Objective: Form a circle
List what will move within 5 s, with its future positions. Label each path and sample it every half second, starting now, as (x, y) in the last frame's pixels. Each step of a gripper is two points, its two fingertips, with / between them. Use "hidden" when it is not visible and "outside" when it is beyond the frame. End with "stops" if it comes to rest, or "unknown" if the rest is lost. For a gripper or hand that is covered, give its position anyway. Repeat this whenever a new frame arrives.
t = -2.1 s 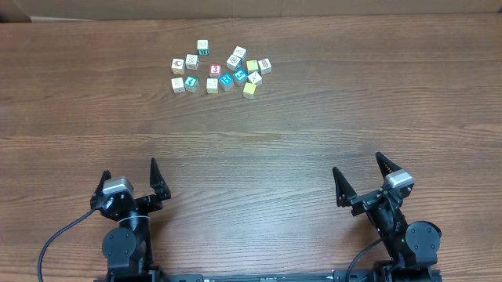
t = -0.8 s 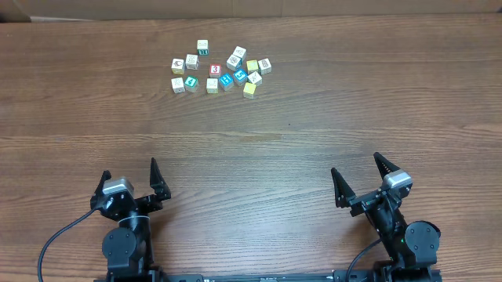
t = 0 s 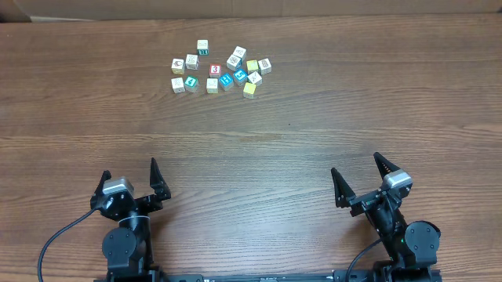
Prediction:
robot's right gripper: (336, 170)/(374, 154) (336, 170)/(374, 154) (336, 170)/(374, 154) (336, 170)/(374, 154) (336, 170)/(374, 154) (336, 169)/(374, 153) (330, 175)/(366, 156) (336, 175)/(373, 156) (337, 159)/(374, 144) (328, 157)/(362, 145) (334, 98)/(370, 94)

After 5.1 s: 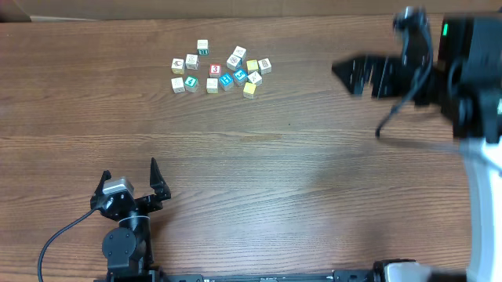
robot's right gripper: (336, 70)/(374, 68) outside (275, 25)/(294, 23) (251, 56)/(271, 51) (256, 57)/(277, 53) (262, 64)/(282, 59) (275, 62)/(295, 58) (273, 62)/(287, 59) (274, 64)/(284, 62) (272, 61)/(284, 59) (275, 59)/(281, 58)

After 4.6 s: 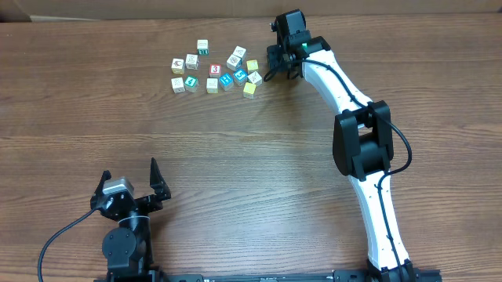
white block with green side: hidden hidden (286, 83) (287, 106) (293, 113) (296, 114) (296, 114) (296, 114) (293, 112) (272, 114) (279, 112)
robot's right gripper: (272, 60)/(284, 58) (276, 59)/(282, 58) (281, 80)/(287, 79) (283, 97)/(291, 95) (283, 100)/(298, 97) (291, 111)/(313, 110) (289, 117)/(310, 117) (293, 111)/(306, 112) (296, 111)/(302, 112) (268, 109)/(275, 109) (271, 111)/(278, 110)

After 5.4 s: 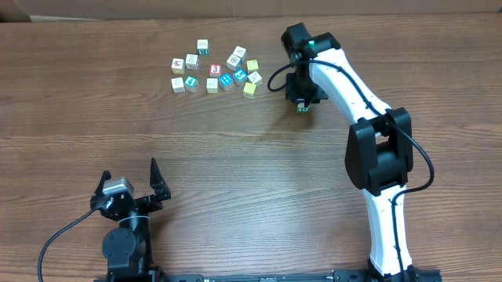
white block with green side: (303, 106) (301, 104) (299, 103) (297, 99) (297, 98) (297, 100) (297, 102) (298, 107) (293, 102) (271, 103) (246, 112)
robot's right gripper: (301, 101)/(308, 101) (298, 98)/(305, 98) (297, 98)/(305, 98) (296, 95)/(304, 95) (295, 92)/(302, 92) (296, 95)/(304, 95) (297, 100)/(304, 100) (294, 103)/(308, 103) (299, 107)/(306, 107) (261, 100)/(268, 99) (245, 113)/(252, 111)

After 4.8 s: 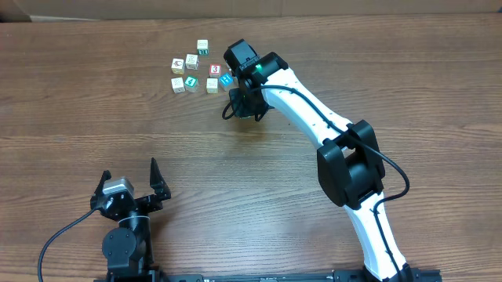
white block with green side: (246, 112) hidden hidden hidden (248, 125) hidden hidden hidden hidden hidden hidden
robot's right gripper: (244, 112)/(250, 111) (247, 106)/(253, 104) (254, 85)/(260, 84) (263, 93)/(271, 91) (248, 115)/(255, 114) (245, 127)/(252, 125) (247, 127)/(255, 125) (249, 128)/(257, 126) (248, 129)/(259, 126) (249, 127)/(256, 124) (244, 127)/(260, 122)

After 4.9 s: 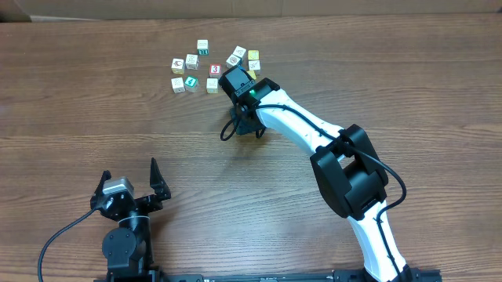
robot's right gripper: (245, 127)/(259, 122) (233, 79)/(257, 71) outside (253, 24)/(281, 21) (250, 55)/(274, 51) (246, 55)/(264, 52) (247, 57)/(263, 54) (250, 63)/(264, 61) (249, 66)/(263, 64) (253, 66)/(264, 65) (255, 49)/(272, 47)

